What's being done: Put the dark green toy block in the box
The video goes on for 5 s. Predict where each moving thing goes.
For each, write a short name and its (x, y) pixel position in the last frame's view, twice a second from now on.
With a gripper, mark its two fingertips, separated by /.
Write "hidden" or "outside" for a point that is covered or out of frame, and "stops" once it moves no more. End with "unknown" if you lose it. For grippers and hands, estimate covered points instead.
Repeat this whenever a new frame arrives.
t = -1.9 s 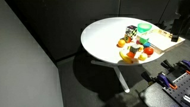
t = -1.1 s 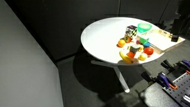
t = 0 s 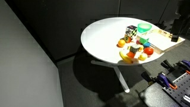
gripper: (183, 35)/(174, 42) (183, 35)/(174, 42) (183, 35)/(174, 42) (183, 35)/(174, 42) (183, 35)/(174, 42) (183, 35)/(174, 42) (183, 35)/(174, 41) (180, 30)/(172, 37) (176, 24)/(168, 32) (172, 23)/(163, 31) (165, 25)/(159, 32)

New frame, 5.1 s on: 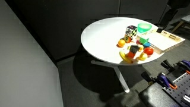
gripper: (164, 26)/(159, 32) (163, 27)/(158, 33) (163, 27)/(158, 33) (163, 27)/(158, 33) (163, 29)/(158, 35) (165, 30)/(159, 35) (167, 29)/(160, 34) (165, 27)/(158, 32) (162, 25)/(155, 29) (159, 23)/(152, 28) (158, 24)/(151, 28)

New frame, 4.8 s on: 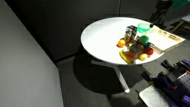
gripper: (158, 23)/(151, 27) (157, 26)/(151, 30) (155, 29)/(149, 33) (153, 27)/(147, 32) (150, 29)/(144, 34) (148, 32)/(143, 36) (149, 32)/(143, 36) (149, 33)/(143, 37) stops

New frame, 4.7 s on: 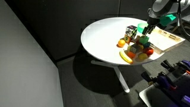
dark green toy block: (144, 40) (144, 40) (144, 40) (144, 40) (144, 39) (143, 36) (146, 34) (150, 33) (156, 32) (159, 33) (159, 36)
gripper: (149, 34)/(143, 38) (149, 35)/(143, 39) (148, 35)/(142, 39) (146, 37)/(143, 39) (146, 37)/(143, 39) (145, 33)/(142, 35) (147, 32)/(143, 34) (153, 31)/(149, 33) (159, 30)/(155, 32) (162, 30)/(158, 32) (162, 34)/(158, 36)

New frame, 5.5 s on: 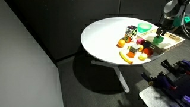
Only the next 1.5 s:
gripper: (162, 36)/(157, 37) (164, 34)/(156, 36) (163, 27)/(156, 30) (162, 23)/(155, 27)

